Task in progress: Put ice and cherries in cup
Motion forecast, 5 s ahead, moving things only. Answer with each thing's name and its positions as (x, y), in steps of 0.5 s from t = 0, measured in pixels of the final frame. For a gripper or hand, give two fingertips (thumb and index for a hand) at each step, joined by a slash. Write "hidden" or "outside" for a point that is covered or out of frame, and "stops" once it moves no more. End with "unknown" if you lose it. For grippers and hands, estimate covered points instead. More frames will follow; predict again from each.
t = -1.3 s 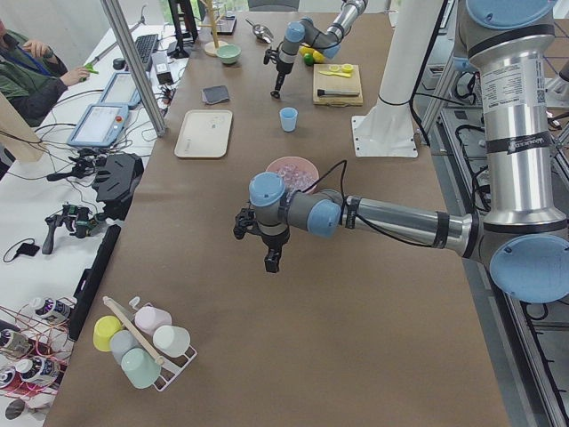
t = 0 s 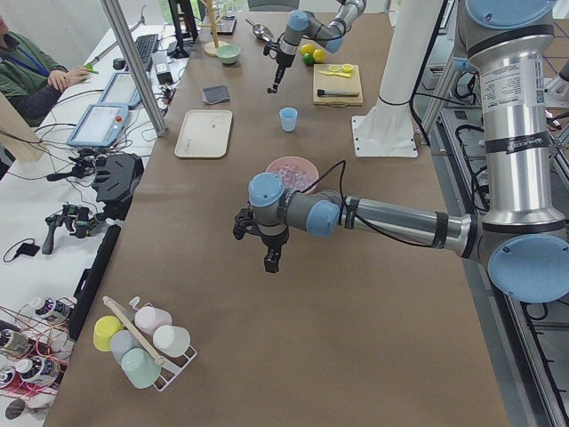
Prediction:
human hand on the left: (60, 85)/(67, 86) (59, 84)/(66, 86) (58, 83)/(64, 85) (56, 83)/(63, 85) (55, 87)/(59, 91) (55, 92)/(55, 97) (55, 95)/(52, 101) stops
human hand on the right: (84, 68)/(90, 73) (82, 71)/(88, 75) (80, 73)/(87, 76) (78, 75)/(85, 78) (71, 77)/(77, 81) (63, 78)/(68, 84) stops
robot's left gripper: (276, 270)/(283, 244) (276, 270)/(284, 244) (275, 269)/(283, 244) (275, 269)/(283, 244) (283, 278)/(289, 252) (292, 298)/(295, 267) (290, 323)/(293, 289) (292, 330)/(295, 295) (290, 333)/(295, 298) (285, 327)/(292, 293) (286, 324)/(293, 290)
robot's right gripper: (276, 90)/(276, 90) (280, 98)/(280, 98) (289, 107)/(289, 107) (293, 111)/(293, 107) (295, 106)/(294, 98) (282, 89)/(282, 81) (268, 59)/(267, 51) (272, 28)/(269, 19) (282, 6)/outside outside outside

